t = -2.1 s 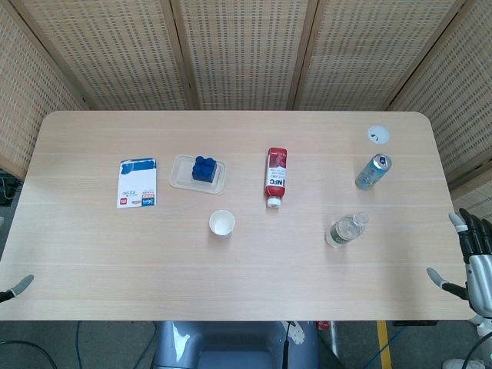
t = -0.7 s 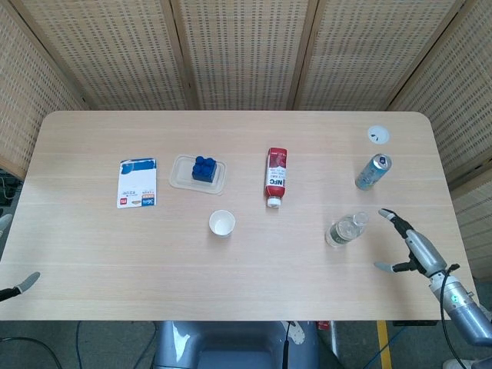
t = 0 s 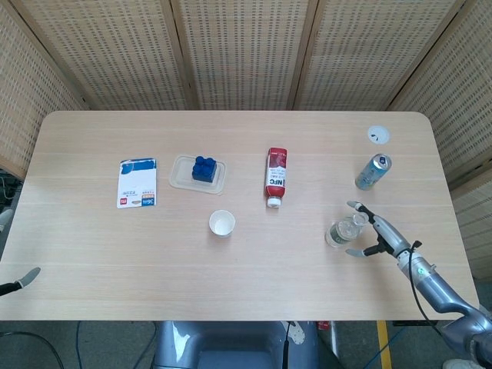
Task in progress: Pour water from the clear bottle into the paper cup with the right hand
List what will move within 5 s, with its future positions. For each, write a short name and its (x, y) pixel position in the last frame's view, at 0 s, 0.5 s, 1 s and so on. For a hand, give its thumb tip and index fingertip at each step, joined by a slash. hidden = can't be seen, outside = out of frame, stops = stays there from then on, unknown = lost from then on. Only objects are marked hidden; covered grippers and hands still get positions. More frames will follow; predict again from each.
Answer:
clear water bottle: (345, 230) (345, 230) (344, 230) (342, 227) (343, 222) (334, 207) (309, 203) (294, 206) (286, 207) (280, 202) (279, 201)
left robot hand: (39, 268)/(12, 211) (42, 268)/(16, 209) (42, 266)/(16, 208) (42, 266)/(16, 207) (43, 266)/(16, 208) (42, 264)/(15, 206) (40, 264)/(13, 205) (39, 263)/(11, 204) (38, 263)/(11, 203) stops
right robot hand: (347, 251)/(347, 202) (341, 245)/(343, 198) (333, 240)/(337, 194) (330, 236)/(332, 199) (331, 227)/(331, 214) (320, 215)/(318, 201) (295, 214)/(294, 195) (283, 218)/(279, 199) (271, 220)/(268, 200) (266, 215)/(261, 197) (263, 214)/(260, 197)

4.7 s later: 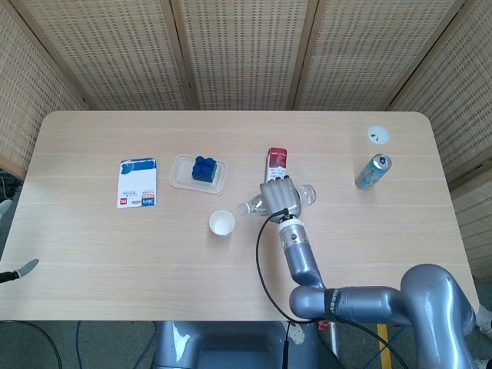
clear water bottle: (280, 201) (278, 201) (276, 203) (277, 204) (279, 202) (281, 201) (280, 202) (279, 203) (284, 200) (291, 198) (300, 200)
left robot hand: (38, 260)/(11, 201) (37, 258)/(10, 199) (38, 258)/(12, 198) (38, 257)/(12, 197) (38, 257)/(12, 197) (38, 257)/(12, 197) (38, 257)/(12, 197) (38, 258)/(13, 198) (41, 260)/(16, 200) (44, 262)/(21, 202) (50, 263)/(29, 204)
right robot hand: (264, 214)/(261, 197) (262, 214)/(259, 197) (261, 214)/(258, 198) (261, 214)/(258, 199) (264, 214)/(259, 198) (264, 213)/(260, 197) (264, 213)/(259, 197) (263, 214)/(259, 199) (268, 210)/(267, 192) (276, 206)/(277, 187) (286, 204)/(289, 190)

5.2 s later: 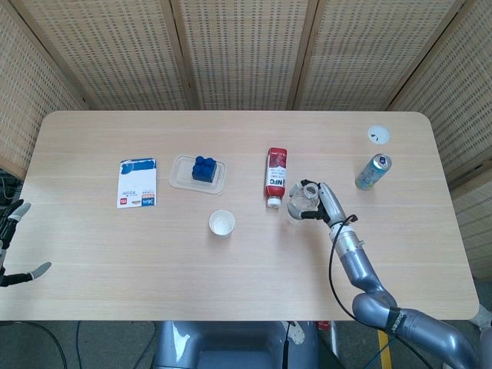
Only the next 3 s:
clear water bottle: (302, 203) (302, 214) (302, 216) stops
left robot hand: (51, 263)/(30, 204) (52, 263)/(32, 204) (52, 263)/(32, 204) (52, 263)/(32, 204) (50, 265)/(29, 205) (46, 268)/(23, 208) (45, 270)/(22, 211)
right robot hand: (288, 205)/(290, 193) (289, 214)/(291, 203) (290, 218)/(291, 203) (289, 224)/(296, 187) (304, 229)/(311, 181) (343, 235)/(350, 184) (371, 241)/(381, 188)

